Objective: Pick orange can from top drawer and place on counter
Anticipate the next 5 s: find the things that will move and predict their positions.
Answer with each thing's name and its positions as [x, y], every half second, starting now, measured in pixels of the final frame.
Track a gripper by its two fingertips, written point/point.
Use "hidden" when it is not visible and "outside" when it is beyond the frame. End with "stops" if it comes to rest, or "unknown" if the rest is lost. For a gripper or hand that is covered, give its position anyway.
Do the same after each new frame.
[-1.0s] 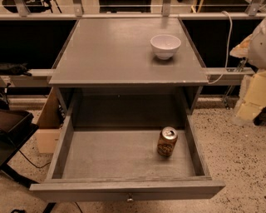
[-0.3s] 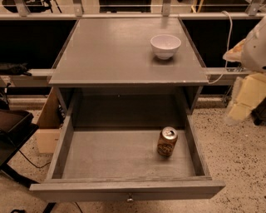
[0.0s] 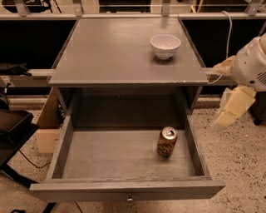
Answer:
orange soda can: [167, 142] [167, 142] [167, 142] [167, 142] [167, 142] [167, 142] [166, 142] [163, 140] [153, 132] [127, 103] [101, 74]
robot gripper: [213, 70]/[214, 126] [191, 95]/[189, 146] [174, 105]/[169, 155] [173, 106]/[166, 154] [174, 107]/[166, 155] [168, 113]/[162, 153] [161, 126]/[157, 147] [157, 124]/[154, 142] [146, 118]/[144, 134] [121, 88]/[115, 103] [96, 58]/[87, 71]

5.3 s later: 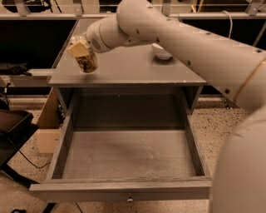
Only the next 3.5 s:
orange soda can: [84, 54] [81, 46] [86, 40] [96, 37] [104, 41] stops
robot gripper: [79, 38]/[68, 50] [77, 30]/[66, 39] [82, 24]/[72, 32] [93, 23]/[83, 29] [102, 26]/[91, 32] [102, 26]/[91, 32] [102, 26]/[91, 32] [109, 24]/[86, 39]

